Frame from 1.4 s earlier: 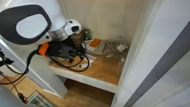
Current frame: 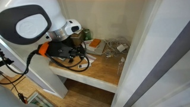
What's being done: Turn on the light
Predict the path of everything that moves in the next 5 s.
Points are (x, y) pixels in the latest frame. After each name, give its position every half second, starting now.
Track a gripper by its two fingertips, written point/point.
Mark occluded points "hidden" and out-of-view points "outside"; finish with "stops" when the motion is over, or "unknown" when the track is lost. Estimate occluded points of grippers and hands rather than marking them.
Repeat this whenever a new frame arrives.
gripper: (82, 58)/(69, 57) (85, 53)/(73, 51) (94, 47)/(85, 44) (101, 44)/(94, 41) (109, 41)/(106, 38) (115, 41)/(114, 41) (120, 43)/(120, 43) (122, 44)/(122, 44) (124, 44)/(124, 44) (128, 44)/(128, 44) (132, 45)/(132, 45)

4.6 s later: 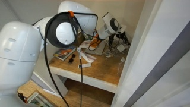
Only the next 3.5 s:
gripper: (129, 44)/(129, 44) (133, 45)/(133, 45) (136, 46)/(136, 46) (136, 46)/(136, 46) (128, 45)/(128, 45) (121, 42)/(119, 39) (118, 41)/(112, 38) (113, 44)/(105, 41)

